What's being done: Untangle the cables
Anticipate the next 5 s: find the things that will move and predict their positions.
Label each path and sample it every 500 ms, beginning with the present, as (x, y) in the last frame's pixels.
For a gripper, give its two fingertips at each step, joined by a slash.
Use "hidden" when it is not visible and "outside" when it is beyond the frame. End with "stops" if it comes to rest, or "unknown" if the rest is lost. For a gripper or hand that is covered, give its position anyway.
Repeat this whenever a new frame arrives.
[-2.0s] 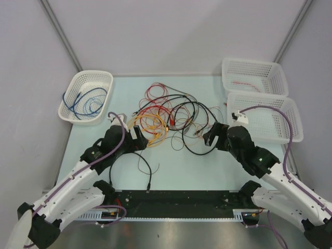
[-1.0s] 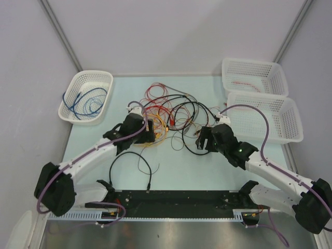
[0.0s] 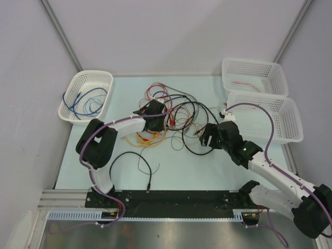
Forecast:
yellow network cable: (149, 131) (148, 130) (147, 129) (149, 130) (151, 126) (157, 113) (157, 83) (167, 92) (171, 89) (174, 93) (183, 69)
yellow network cable: (147, 133) (147, 132) (146, 132) (147, 133) (148, 133) (151, 133) (158, 134) stops
yellow network cable: (149, 130) (149, 130) (149, 130) (149, 130) (150, 131) (152, 132) (157, 131) stops
thin orange-red wire: (160, 113) (160, 113) (160, 113) (160, 113) (160, 112) (161, 108) (152, 83) (166, 101) (170, 104) (174, 111) (180, 106)
robot's left gripper: (161, 129)/(161, 129) (156, 93)/(156, 93) (157, 107)/(166, 110) (159, 130)/(169, 132) (166, 132)/(170, 132) (165, 110)/(165, 110) (168, 91)/(168, 91) (176, 100)/(176, 100) (181, 94)/(181, 94) (178, 106)/(178, 106) (193, 72)/(193, 72)
robot's right gripper: (201, 138)/(214, 139) (204, 134)/(217, 136) (207, 130)/(219, 133) (205, 132)/(218, 135) (208, 132)/(221, 135) (209, 131)/(222, 134) (207, 123)/(219, 123) (193, 125)/(202, 122) (185, 122)/(195, 117) (191, 112)/(201, 106) (178, 119)/(191, 111)

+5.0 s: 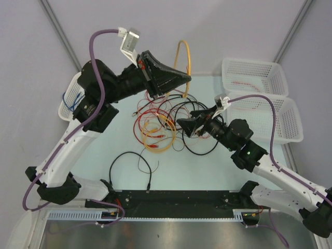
yellow network cable: (182, 69) (198, 65) (196, 65) (201, 71) (210, 79) (174, 96) (169, 133) (171, 145) stops
thin orange-red wire: (179, 104) (196, 127) (195, 114) (201, 127) (202, 123) (207, 122) (213, 116) (236, 94) (269, 72) (259, 100) (254, 110)
robot's left gripper: (190, 76)/(190, 76) (207, 71)/(207, 71) (207, 71)/(207, 71) (211, 77)/(211, 77) (220, 90)/(220, 90) (173, 90)/(173, 90) (155, 109)/(171, 107) (154, 120)/(169, 118) (155, 132)/(169, 130) (157, 139)/(170, 137) (155, 144)/(168, 142)
robot's right gripper: (178, 119)/(190, 112) (175, 116)/(187, 110) (182, 115)/(195, 110) (178, 117)/(190, 111) (175, 112)/(180, 109) (212, 102)/(212, 102) (225, 95)/(225, 95) (251, 69)/(251, 69) (305, 32)/(305, 32) (302, 63)/(302, 63) (286, 88)/(286, 88)

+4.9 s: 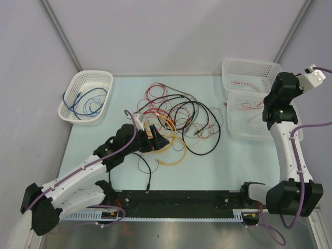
yellow network cable: (171, 145) (171, 145) (171, 145) (171, 144) (169, 137) (164, 126) (163, 117) (168, 112) (174, 108) (214, 86) (241, 74)
yellow network cable: (160, 140) (160, 140) (160, 140) (160, 140) (162, 144) (163, 146) (162, 148) (161, 150) stops
yellow network cable: (157, 131) (157, 131) (157, 131) (157, 131) (157, 131) (153, 129) (151, 128) (151, 130) (151, 131) stops
thin orange-red wire: (255, 107) (253, 116) (252, 121) stops
robot's left gripper: (155, 144)/(168, 141) (155, 145)/(168, 142) (149, 138)/(165, 135) (150, 129)/(166, 128) (163, 125)/(177, 122) (169, 120)/(169, 120) (170, 105)/(170, 105) (176, 102)/(176, 102) (177, 103)/(177, 103) (143, 101)/(156, 98) (144, 121)/(158, 118)
robot's right gripper: (293, 83)/(293, 83) (267, 86)/(281, 101) (204, 97)/(222, 103) (186, 134)/(204, 134) (189, 136)/(206, 135) (192, 133)/(209, 134) (189, 130)/(204, 128) (172, 126)/(182, 120) (172, 119)/(172, 119) (223, 91)/(223, 91) (255, 79)/(255, 79)

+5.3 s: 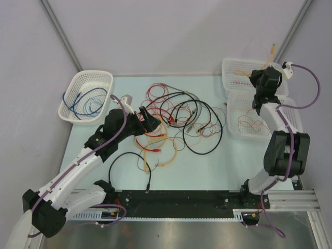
yellow network cable: (258, 67) (251, 82) stops
yellow network cable: (160, 151) (160, 151) (160, 151) (160, 151) (160, 150) (161, 146) (170, 129) (205, 107) (237, 86) (247, 75) (245, 81)
robot's left gripper: (146, 125)/(160, 121) (147, 127)/(161, 123) (149, 133)/(162, 129) (144, 143)/(157, 139) (139, 145)/(152, 141) (138, 147)/(152, 143) (135, 142)/(149, 137) (149, 126)/(160, 124) (148, 134)/(159, 131) stops
robot's right gripper: (255, 72)/(255, 72) (242, 58)/(253, 70) (182, 94)/(199, 97) (166, 147)/(182, 143) (168, 142)/(179, 139) (174, 140)/(174, 140) (184, 122)/(184, 122) (202, 123)/(202, 123) (253, 92)/(253, 92) (262, 80)/(262, 80) (254, 60)/(258, 75)

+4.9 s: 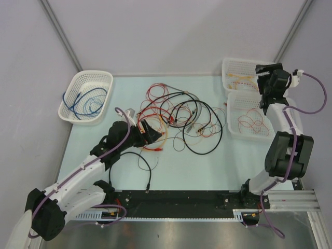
yellow network cable: (151, 132) (151, 132) (151, 132) (151, 132) (152, 131) (150, 119) (148, 143) stops
thin yellow wire: (152, 128) (152, 128) (152, 128) (152, 128) (152, 128) (148, 116) (150, 118) (150, 119) (149, 119) (148, 116) (145, 106)
robot's left gripper: (148, 137)/(161, 134) (145, 135)/(158, 131) (131, 135)/(143, 129) (133, 140)/(141, 136) (136, 138)/(136, 138) (132, 112)/(132, 112) (148, 113)/(148, 113) (138, 127)/(151, 123) (125, 130)/(140, 123) (133, 121)/(133, 121) (134, 99)/(134, 99)
robot's right gripper: (258, 66)/(261, 80) (189, 77)/(201, 82) (182, 133)/(195, 133) (185, 133)/(198, 134) (187, 134)/(199, 134) (187, 134)/(199, 135) (172, 132)/(183, 128) (168, 143)/(179, 140) (171, 144)/(182, 140) (179, 136)/(190, 133) (183, 133)/(194, 130)

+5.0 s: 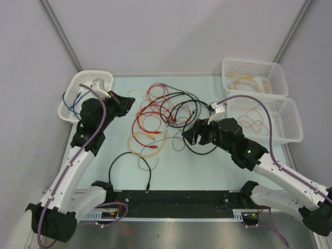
thin yellow wire: (145, 106) (151, 112) (168, 117) (180, 132) (202, 121) (225, 109) (245, 87) (255, 58) (246, 81) stops
robot's left gripper: (135, 99)/(135, 99) (152, 94)/(152, 94) (175, 94)/(175, 94) (189, 106)/(189, 106) (192, 112)/(192, 112) (155, 107)/(169, 106) (149, 127)/(164, 124) (149, 128)/(163, 125) (151, 129)/(165, 125) (139, 131)/(153, 125) (133, 132)/(146, 125)
robot's right gripper: (183, 133)/(194, 130) (184, 129)/(195, 123) (203, 120)/(215, 117) (188, 128)/(199, 121) (186, 121)/(186, 121) (234, 95)/(234, 95) (259, 79)/(259, 79) (258, 50)/(261, 54) (249, 68)/(257, 78) (194, 84)/(210, 87) (226, 66)/(241, 74)

